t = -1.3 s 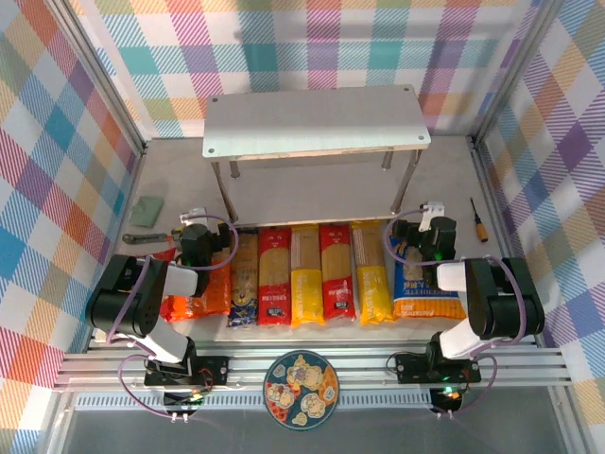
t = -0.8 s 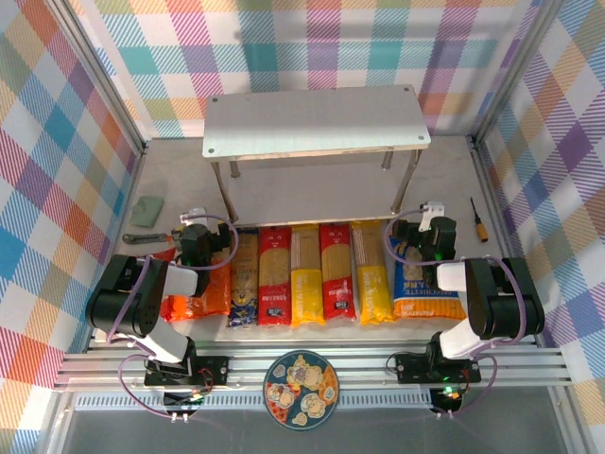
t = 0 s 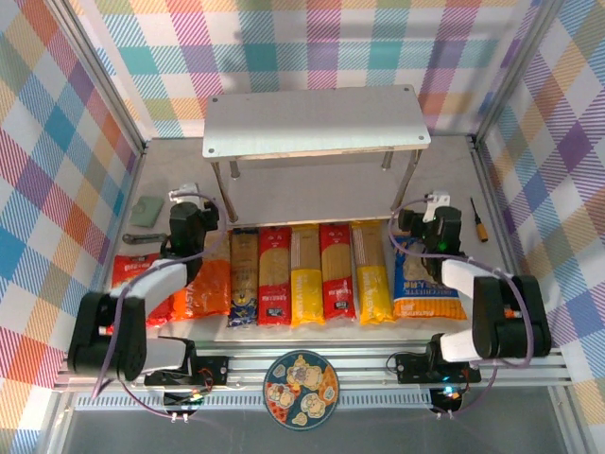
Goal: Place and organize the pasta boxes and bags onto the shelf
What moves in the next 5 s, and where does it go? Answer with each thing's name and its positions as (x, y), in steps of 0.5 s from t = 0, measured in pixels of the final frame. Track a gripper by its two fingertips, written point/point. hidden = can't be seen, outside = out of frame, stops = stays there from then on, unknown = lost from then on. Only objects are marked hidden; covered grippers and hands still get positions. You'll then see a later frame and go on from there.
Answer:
yellow spaghetti bag: (372, 271) (372, 271) (372, 271) (372, 271) (372, 271) (372, 271) (372, 271) (372, 270) (375, 274) (383, 273) (379, 257)
robot's left gripper: (189, 204)/(208, 201) (203, 202)/(224, 200) (222, 245)/(240, 242) (234, 244)/(253, 242) (235, 245)/(254, 243) (236, 244)/(255, 242) (238, 242)/(257, 240) (238, 241)/(257, 239) stops
robot's right gripper: (407, 210)/(434, 211) (389, 205)/(419, 208) (367, 279)/(396, 282) (361, 294)/(392, 297) (358, 296)/(391, 298) (355, 296)/(389, 296) (357, 297)/(390, 297) (362, 299)/(377, 299) (365, 300)/(375, 301) (382, 300)/(390, 300) (384, 297)/(392, 296)

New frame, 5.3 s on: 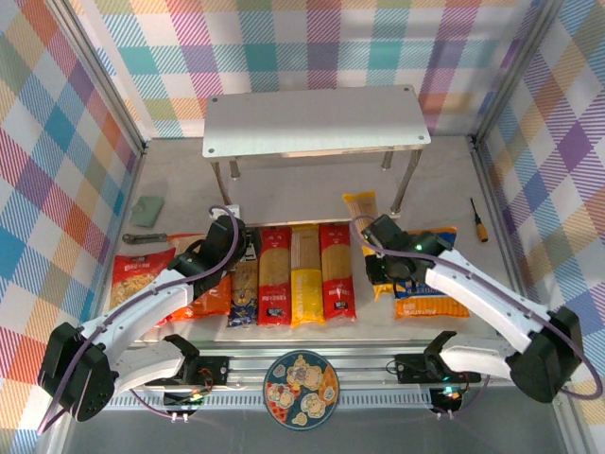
yellow spaghetti bag: (371, 243) (371, 219) (372, 195) (372, 188) stops
robot's left gripper: (241, 238)/(256, 236) (240, 236)/(255, 235) (238, 235)/(253, 234) (237, 235)/(254, 234) (236, 235)/(253, 234) (236, 237)/(253, 235) (235, 238)/(252, 237) (235, 251)/(254, 251) (236, 284)/(256, 283) (234, 294)/(260, 290) (222, 297)/(250, 290)
robot's right gripper: (375, 272)/(383, 271) (369, 230)/(377, 230) (371, 222)/(378, 221) (371, 211)/(378, 211) (372, 210)/(379, 209) (369, 209)/(382, 208) (367, 210)/(387, 209) (374, 199)/(398, 200) (361, 244)/(385, 244) (360, 249)/(385, 249) (363, 253)/(387, 253)

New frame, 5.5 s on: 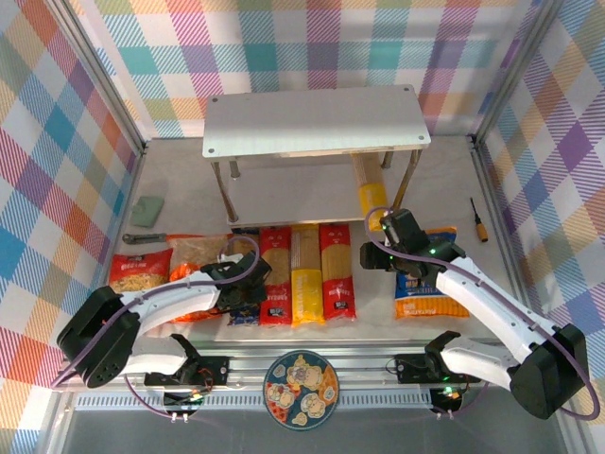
dark blue spaghetti bag: (245, 276) (246, 276) (247, 275) (244, 275) (245, 271) (251, 251) (253, 230) (253, 212) (252, 194) (253, 188) (253, 188)
robot's left gripper: (230, 299)/(257, 293) (235, 298)/(258, 294) (250, 290)/(253, 289) (240, 295)/(245, 294) (243, 287)/(247, 287) (244, 276)/(249, 276) (250, 231)/(254, 230) (254, 211)/(258, 211) (251, 211)/(255, 211) (252, 206)/(256, 206) (250, 206)/(258, 205)

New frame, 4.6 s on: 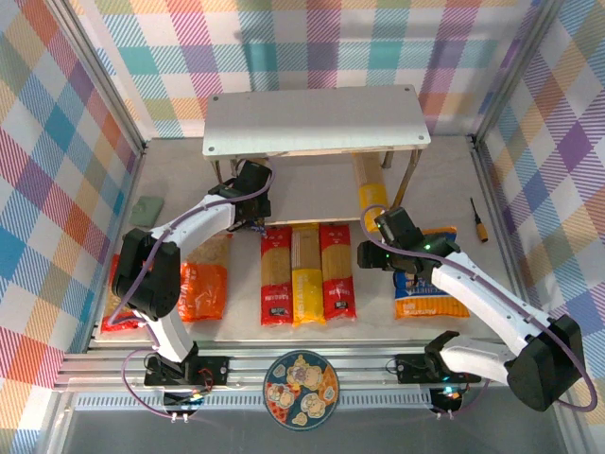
robot's left gripper: (252, 206)/(257, 206) (249, 206)/(258, 205) (245, 204)/(264, 202) (245, 201)/(260, 200) (264, 241)/(279, 243) (258, 244)/(275, 246) (256, 244)/(274, 246) (254, 246)/(272, 247) stops
robot's right gripper: (363, 257)/(388, 257) (363, 256)/(388, 256) (363, 256)/(388, 256) (361, 258)/(386, 258) (352, 272)/(377, 271) (330, 302)/(357, 300) (320, 301)/(352, 298) (322, 300)/(353, 298) (327, 299)/(358, 297) (329, 301)/(358, 298) (338, 301)/(355, 299)

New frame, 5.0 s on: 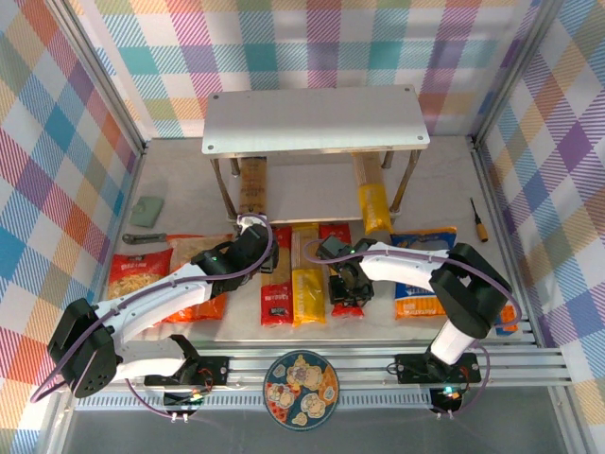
red spaghetti bag: (341, 270) (341, 271) (341, 271) (347, 272) (351, 272) (347, 235) (343, 202) (341, 193) stops
robot's right gripper: (338, 301)/(355, 299) (336, 300)/(345, 300) (342, 302)/(350, 301) (351, 302)/(359, 300) (354, 304)/(362, 303) (347, 263)/(355, 262) (346, 231)/(353, 230) (343, 220)/(350, 220) (342, 216)/(349, 215) (342, 216)/(349, 216) (343, 214)/(356, 215)

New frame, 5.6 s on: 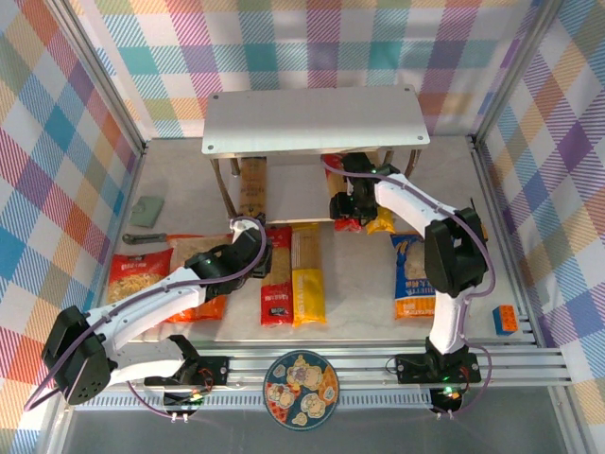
robot's left gripper: (240, 253)/(263, 255) (240, 273)/(264, 275) (254, 290)/(278, 292) (265, 292)/(291, 294) (263, 296)/(290, 298) (262, 296)/(289, 299) (253, 296)/(280, 299) (260, 296)/(275, 297) (269, 291)/(272, 291) (258, 299)/(262, 300) (259, 288)/(263, 289)
robot's right gripper: (338, 215)/(359, 216) (345, 216)/(370, 217) (348, 235)/(375, 235) (347, 234)/(374, 234) (348, 238)/(375, 237) stops

